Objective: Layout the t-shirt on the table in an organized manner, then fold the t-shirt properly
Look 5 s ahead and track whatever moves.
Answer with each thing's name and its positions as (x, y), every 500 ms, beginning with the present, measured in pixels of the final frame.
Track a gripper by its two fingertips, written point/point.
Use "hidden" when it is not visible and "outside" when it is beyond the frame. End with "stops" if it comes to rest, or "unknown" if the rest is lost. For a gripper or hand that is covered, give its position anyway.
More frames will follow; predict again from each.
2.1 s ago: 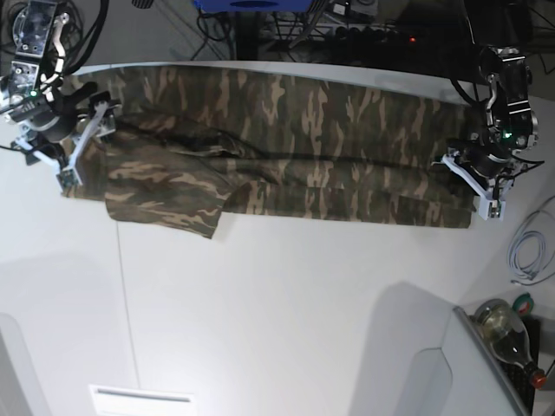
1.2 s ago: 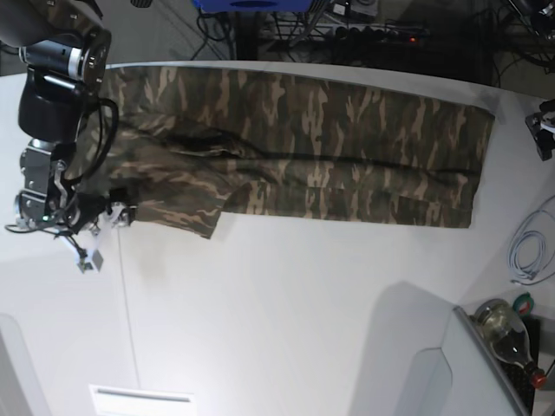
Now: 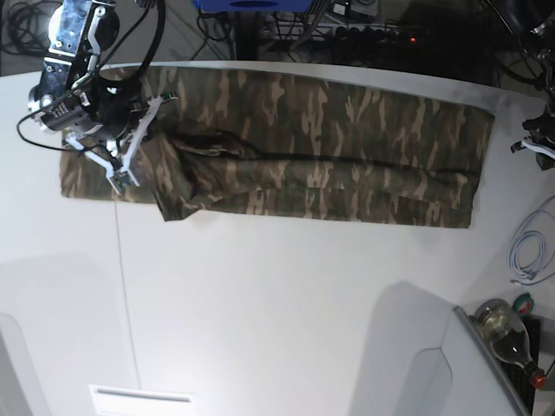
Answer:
camouflage t-shirt: (266, 145) (267, 144) (267, 144) (267, 144) (267, 144) (267, 144) (266, 141) (249, 140) (232, 140) (223, 140) (218, 140)
robot's left gripper: (543, 165)/(543, 165) (529, 172)/(529, 172) (530, 172)/(530, 172) (524, 161)/(492, 170) (490, 172)/(461, 184) (464, 180)/(461, 181) (478, 187)/(475, 187) (402, 178)/(397, 176) (289, 174)/(284, 172) (254, 172)/(250, 170) (248, 173)/(244, 171)
robot's right gripper: (148, 143)/(146, 143) (154, 106)/(153, 106) (178, 105)/(152, 114) (181, 123)/(140, 138) (187, 116)/(147, 130) (185, 115)/(145, 129) (184, 113)/(144, 127) (139, 128)/(98, 137) (114, 130)/(74, 135) (114, 134)/(74, 139) (114, 136)/(74, 141)

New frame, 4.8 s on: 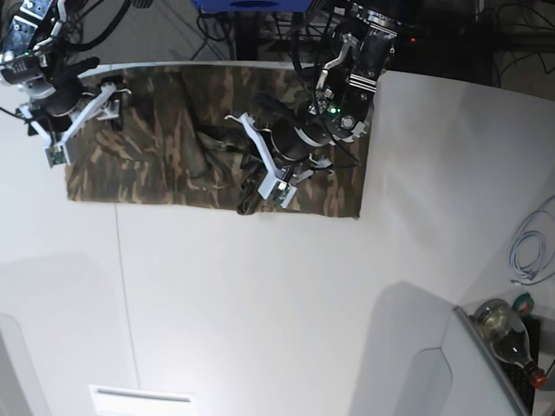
camouflage t-shirt: (218, 140) (217, 140) (217, 140) (217, 140) (217, 140) (217, 140) (217, 140) (217, 140) (214, 140) (207, 137) (209, 140)
robot's left gripper: (248, 167)/(245, 165) (237, 169)/(218, 157) (198, 152)/(173, 126) (285, 155)/(284, 155) (223, 113)/(223, 113) (255, 193)/(254, 193) (286, 202)/(286, 202) (448, 158)/(447, 158) (367, 160)/(366, 160) (333, 164)/(333, 164) (326, 159)/(325, 159)
robot's right gripper: (114, 135)/(74, 140) (115, 138)/(75, 143) (115, 138)/(75, 143) (115, 136)/(75, 141) (115, 136)/(74, 141) (115, 137)/(75, 141) (94, 161)/(53, 162) (55, 162)/(28, 145) (105, 153)/(78, 143) (121, 137)/(102, 132) (113, 157)/(111, 157)

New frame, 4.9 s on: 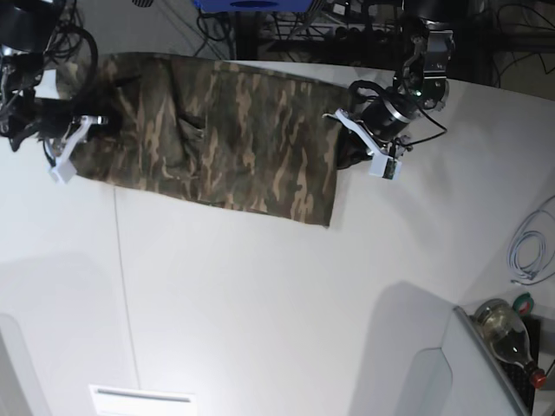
camouflage t-shirt: (208, 136) (211, 158) (228, 157) (232, 156) (236, 154) stops
robot's left gripper: (333, 162)/(333, 162) (297, 156)/(297, 156) (294, 158)/(293, 158) (296, 157)/(296, 157) (391, 160)/(391, 160) (502, 147)/(502, 147) (514, 132)/(514, 132) (491, 130)/(491, 130) (480, 127)/(480, 127) (478, 123)/(477, 123) (466, 128)/(466, 128)
robot's right gripper: (116, 137)/(114, 137) (155, 185)/(153, 184) (213, 186)/(211, 185) (229, 176)/(215, 169) (278, 174)/(238, 164) (335, 162)/(290, 166) (236, 208)/(217, 209) (269, 213)/(268, 213) (274, 214)/(274, 214) (281, 157)/(280, 158) (269, 117)/(269, 118)

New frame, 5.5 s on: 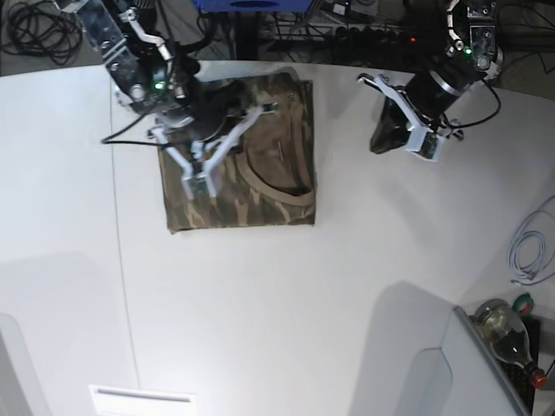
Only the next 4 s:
camouflage t-shirt: (237, 153) (237, 153) (242, 152) (262, 144) (252, 144) (242, 145) (243, 151) stops
robot's left gripper: (379, 147)/(379, 147) (333, 166)/(290, 150) (294, 164)/(271, 157) (317, 183)/(315, 181) (244, 193)/(244, 189) (234, 192)/(234, 189) (238, 213)/(241, 194) (236, 275)/(245, 231) (377, 153)/(377, 153)
robot's right gripper: (243, 152)/(242, 152) (150, 160)/(150, 160) (147, 158)/(147, 158) (96, 164)/(96, 163) (100, 161)/(100, 161) (101, 151)/(101, 151) (101, 152)/(101, 152) (101, 152)/(101, 152) (59, 74)/(59, 74)

